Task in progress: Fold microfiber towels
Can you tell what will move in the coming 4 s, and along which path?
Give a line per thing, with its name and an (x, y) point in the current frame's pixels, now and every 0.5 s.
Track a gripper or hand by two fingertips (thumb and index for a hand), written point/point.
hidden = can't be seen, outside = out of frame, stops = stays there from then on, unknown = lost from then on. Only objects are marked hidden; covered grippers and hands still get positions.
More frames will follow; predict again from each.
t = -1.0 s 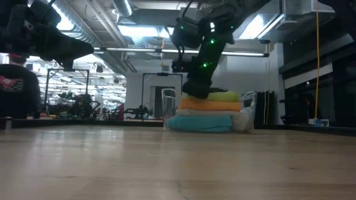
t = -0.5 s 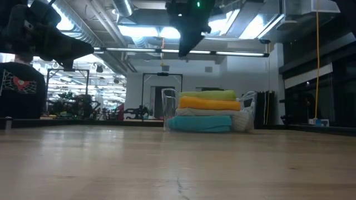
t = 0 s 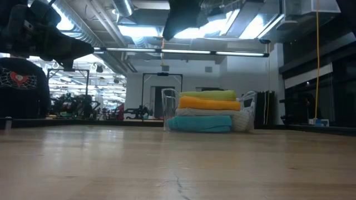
human hand: outside outside outside outside outside outside (261, 92)/(261, 97) (295, 107)/(298, 112) (328, 122)/(335, 127)
robot's right gripper: (165, 36)/(167, 38) (192, 4)/(189, 12) outside/(220, 2) outside outside outside outside outside outside/(312, 0)

